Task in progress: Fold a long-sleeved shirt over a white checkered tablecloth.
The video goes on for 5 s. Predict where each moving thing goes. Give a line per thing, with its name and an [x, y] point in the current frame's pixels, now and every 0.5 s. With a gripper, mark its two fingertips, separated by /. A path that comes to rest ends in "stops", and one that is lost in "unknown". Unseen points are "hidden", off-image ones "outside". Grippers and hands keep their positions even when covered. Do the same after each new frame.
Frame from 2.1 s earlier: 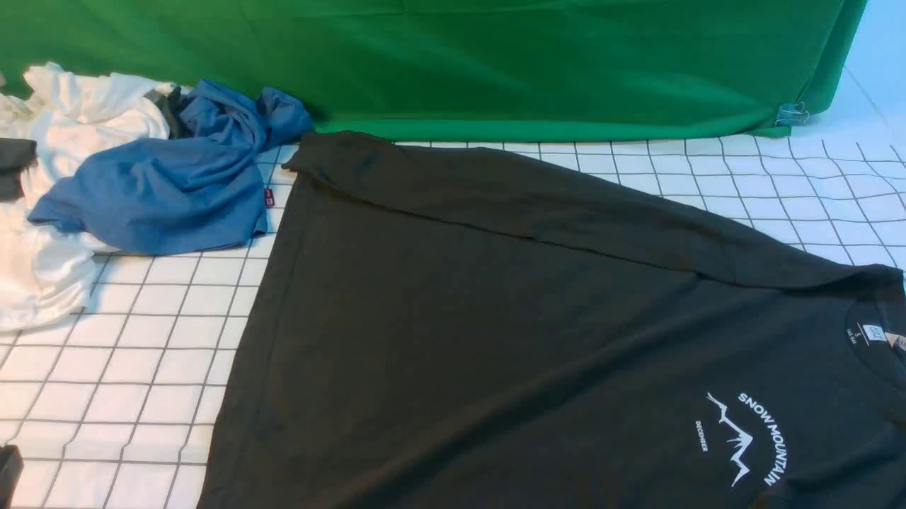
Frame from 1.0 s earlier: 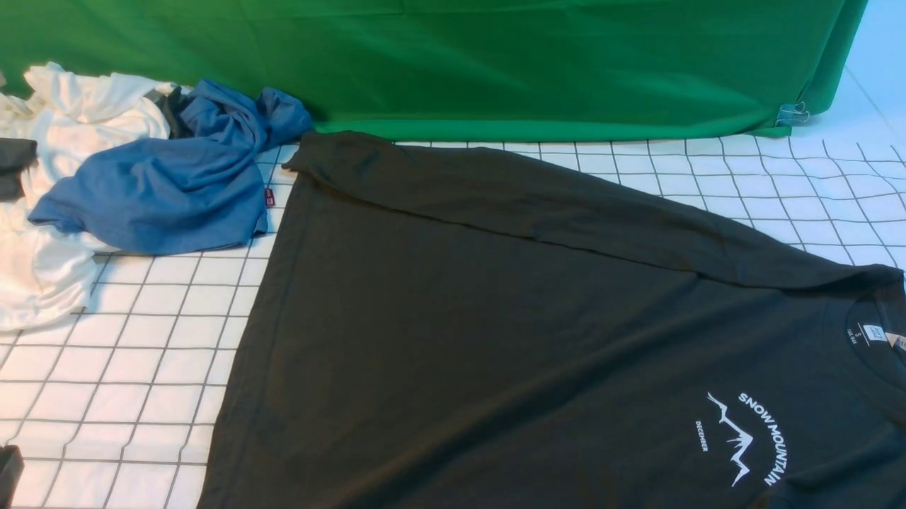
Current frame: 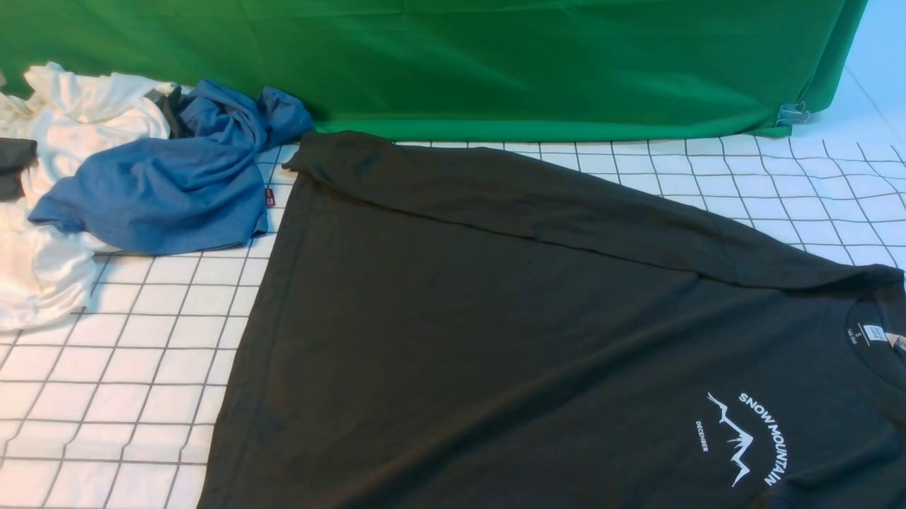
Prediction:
black long-sleeved shirt: [531, 365] [531, 365] [531, 365] [531, 365] [531, 365] [531, 365] [531, 365] [531, 365] [527, 358] [523, 352] [521, 348]
robot's left gripper: outside outside outside [76, 300]/[77, 300] outside outside outside outside [261, 379]/[265, 383] [211, 201]/[216, 204] [249, 142]/[254, 145]
robot's right gripper: outside outside outside outside [878, 408]/[879, 407] [874, 382]/[876, 381] [873, 402]/[875, 400] [872, 400]/[875, 397] [872, 400]/[876, 397] outside outside

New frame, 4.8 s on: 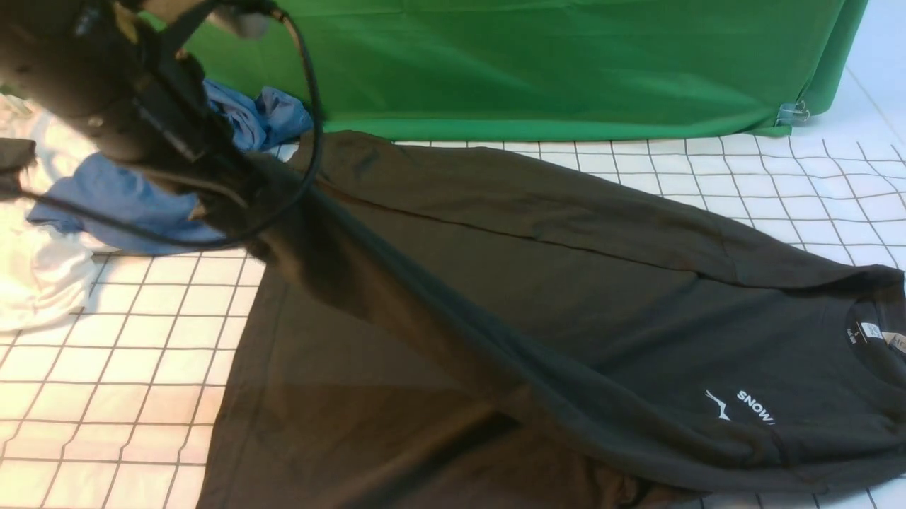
robot's left gripper: [228, 165]/[233, 168] [253, 198]/[258, 201] [212, 248]/[251, 267] [247, 212]/[295, 225] [261, 309]/[294, 337] [282, 321]/[303, 359] [315, 342]/[333, 380] [328, 354]/[336, 374] [310, 348]/[310, 348] [294, 252]/[294, 252] [305, 245]/[305, 245]
robot's right gripper: outside outside outside [873, 379]/[884, 372] [761, 431]/[796, 386] [741, 391]/[778, 348] [742, 388]/[779, 346] [742, 388]/[779, 346] [743, 388]/[779, 346] [751, 388]/[785, 347] [744, 426]/[782, 371]

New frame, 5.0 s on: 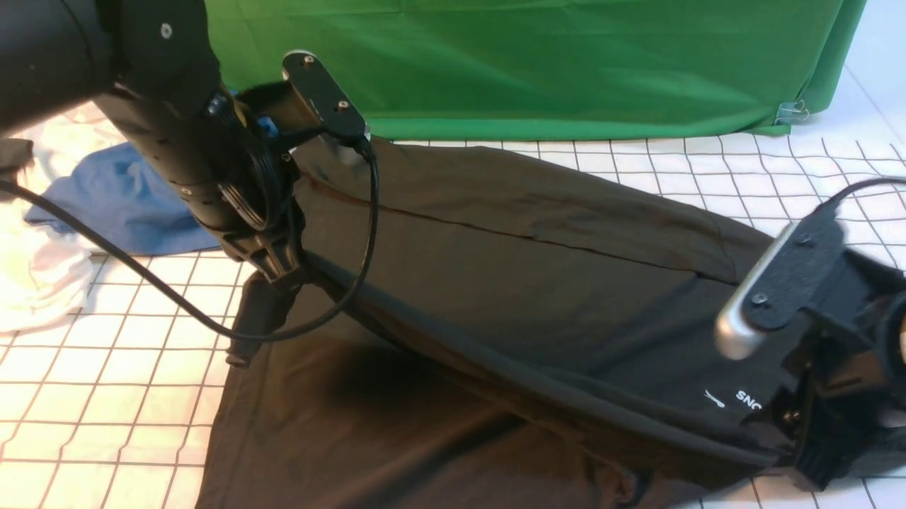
robot's left gripper: [305, 245]/[305, 245] [306, 244]/[306, 244] [304, 247]/[304, 247] [277, 189]/[277, 190] [311, 157]/[311, 157] [311, 246]/[321, 256] [299, 330]/[316, 374] [314, 300]/[324, 335] [295, 308]/[296, 309] [276, 209]/[277, 210] [271, 221]/[272, 221]
robot's right gripper: [744, 426]/[782, 371] [670, 471]/[693, 414] [663, 431]/[666, 425] [680, 366]/[681, 364] [711, 312]/[713, 311] [696, 322]/[698, 321] [697, 319]/[698, 318] [696, 319]/[699, 317] [697, 320]/[699, 318] [694, 300]/[696, 298] [689, 323]/[693, 319]

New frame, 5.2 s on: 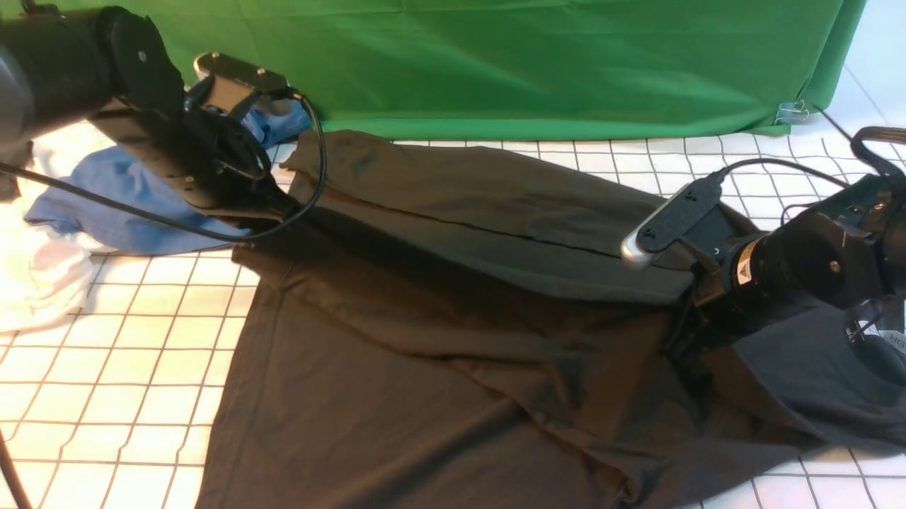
robot's left gripper: [278, 210]/[278, 211] [255, 188]/[263, 191] [181, 176]/[252, 189] [317, 248]/[343, 263] [330, 209]/[330, 209] [268, 171]/[297, 179] [275, 233]/[292, 239] [259, 182]/[290, 189] [273, 87]/[320, 87] [291, 121]/[332, 114] [293, 141]/[326, 137]
robot's right gripper: [681, 324]/[686, 319] [659, 314]/[687, 293] [698, 225]/[744, 201] [732, 198]/[783, 174] [734, 200]/[784, 175] [735, 203]/[785, 178] [735, 204]/[786, 179] [736, 203]/[786, 178] [739, 202]/[789, 176] [741, 206]/[791, 180] [747, 219]/[796, 193]

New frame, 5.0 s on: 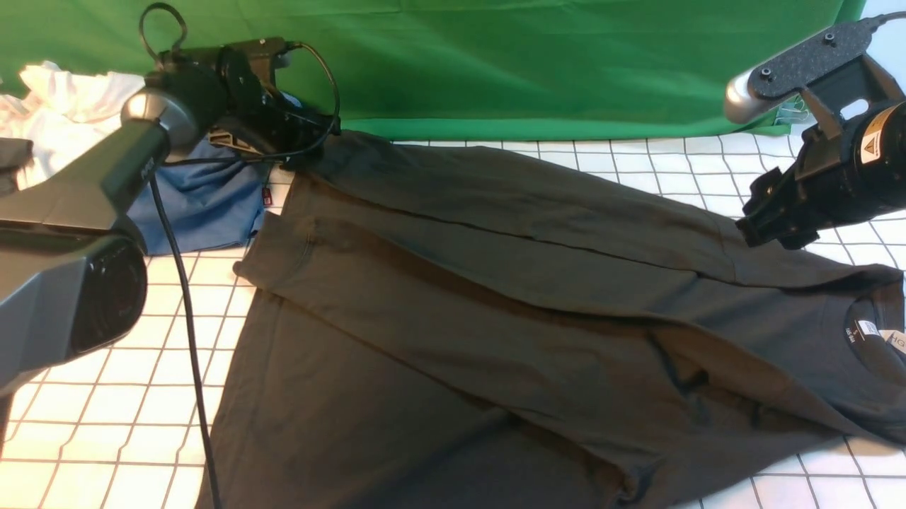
robot's left gripper: [293, 141]/[325, 137] [302, 97]/[303, 97] outside [192, 104]/[193, 104] [217, 202]/[218, 202] [231, 173]/[233, 173] [227, 10]/[228, 10] outside outside outside outside
robot's right gripper: [747, 219]/[796, 193] [747, 220]/[797, 194] [756, 173]/[808, 147] [779, 181]/[834, 154] [782, 191]/[837, 164] [778, 273]/[820, 240] [705, 293]/[731, 255] [690, 294]/[713, 254] [650, 329]/[672, 291] [642, 310]/[668, 273] [652, 285]/[653, 284]

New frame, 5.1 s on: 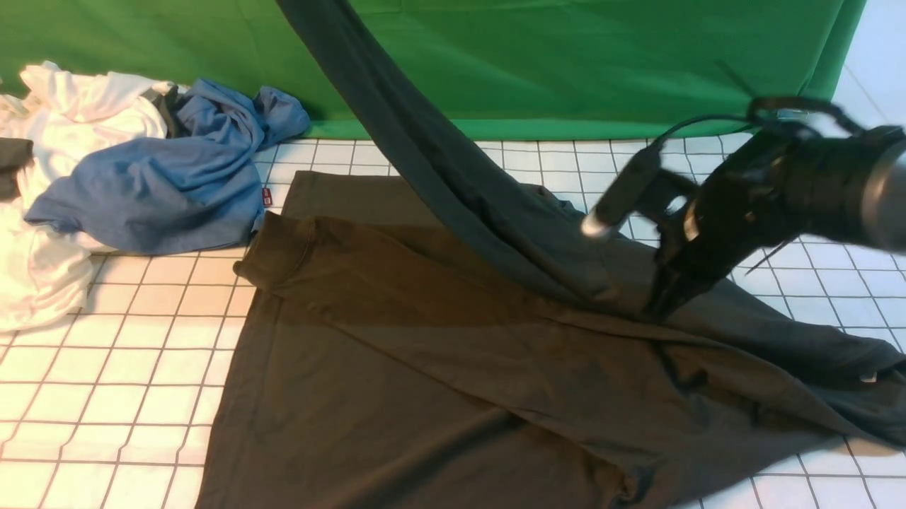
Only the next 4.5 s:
black long-sleeved shirt: [505, 342] [505, 342] [505, 342] [505, 343] [505, 343] [516, 339] [525, 342] [526, 348] stops
robot's left gripper: outside outside outside outside outside outside [310, 95]/[315, 95] [287, 257]/[297, 258] [264, 223]/[309, 228] [260, 216]/[308, 224]
robot's right gripper: [670, 278]/[670, 278] [716, 257]/[718, 256] [639, 304]/[682, 266] [620, 323]/[659, 286] [630, 306]/[635, 301] [739, 202]/[743, 200] [766, 195]/[770, 193] [762, 200]/[766, 198] [747, 209]/[805, 177] [801, 111]/[858, 82]

